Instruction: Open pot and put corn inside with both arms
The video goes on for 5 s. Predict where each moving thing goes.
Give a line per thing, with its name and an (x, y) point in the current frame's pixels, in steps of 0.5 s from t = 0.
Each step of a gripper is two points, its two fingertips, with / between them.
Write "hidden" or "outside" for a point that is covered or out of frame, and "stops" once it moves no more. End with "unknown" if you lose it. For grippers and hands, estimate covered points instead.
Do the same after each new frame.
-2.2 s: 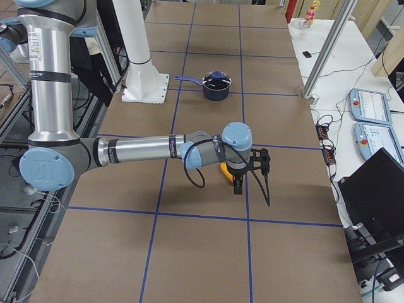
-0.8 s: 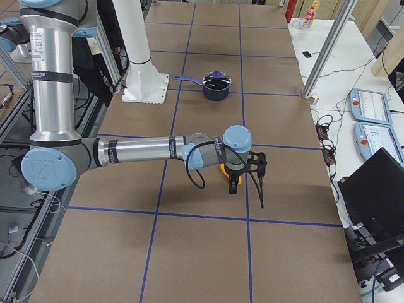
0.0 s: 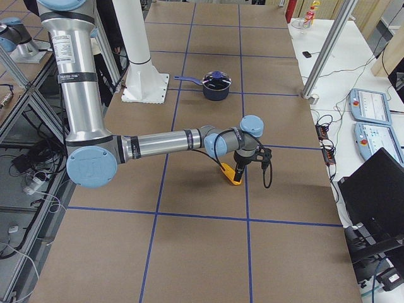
yellow corn cob: (231, 174) (231, 174) (231, 174) (231, 174) (231, 174) (232, 173) (233, 173) (236, 167) (240, 161) (247, 151) (252, 143)
robot's left gripper: outside/(245, 0) (237, 14)/(237, 19) (229, 25)/(230, 30) (228, 32)/(228, 38) (227, 33)/(228, 39) (227, 33)/(228, 39) (227, 32)/(227, 38) (226, 33)/(227, 39) (226, 41)/(227, 48) (223, 56)/(223, 63) (220, 66)/(221, 74)
robot's right gripper: (240, 164)/(236, 180) (250, 161)/(246, 177) (248, 162)/(243, 177) (243, 162)/(238, 177) (235, 167)/(230, 182) (234, 166)/(229, 180) (233, 167)/(230, 177) (234, 166)/(231, 174) (241, 156)/(239, 163) (250, 146)/(247, 153) (254, 141)/(252, 147)

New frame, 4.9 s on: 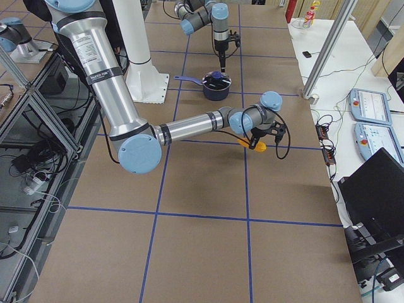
yellow corn cob: (252, 144) (254, 141) (256, 138) (257, 135) (254, 118) (250, 101) (239, 86) (228, 78) (219, 75) (214, 80) (215, 87)
glass lid with blue knob: (217, 80) (217, 80) (217, 80) (217, 79) (218, 67) (219, 55) (222, 45) (224, 40) stops
robot's left gripper: (221, 64)/(222, 72) (220, 70)/(220, 79) (219, 73)/(219, 81) (219, 74)/(219, 80) (219, 63)/(218, 68) (221, 48)/(219, 54) (224, 41)/(221, 45) (227, 36)/(224, 40) (227, 35)/(224, 38) stops
robot's right gripper: (253, 142)/(251, 148) (255, 140)/(252, 147) (256, 139)/(254, 145) (259, 133)/(257, 139) (260, 119)/(256, 125) (252, 98)/(248, 104) (243, 84)/(239, 89) (230, 73)/(227, 78) (221, 74)/(218, 78) (214, 78)/(211, 82) (215, 79)/(212, 84)

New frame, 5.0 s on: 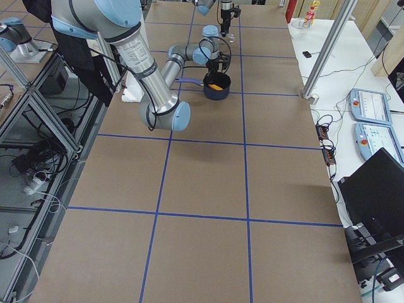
robot's left gripper: (226, 33)/(223, 37) (226, 33)/(223, 37) (227, 35)/(224, 38) (228, 36)/(225, 39) (229, 35)/(225, 39) (229, 31)/(226, 36) (236, 7)/(232, 10) outside outside stops
robot's right gripper: (215, 79)/(212, 84) (222, 74)/(217, 83) (232, 69)/(227, 80) (239, 65)/(233, 77) (246, 68)/(240, 81) (253, 86)/(249, 100) (264, 113)/(264, 129) (264, 147)/(267, 166) (261, 163)/(263, 184) (251, 169)/(252, 191) (242, 174)/(243, 195)

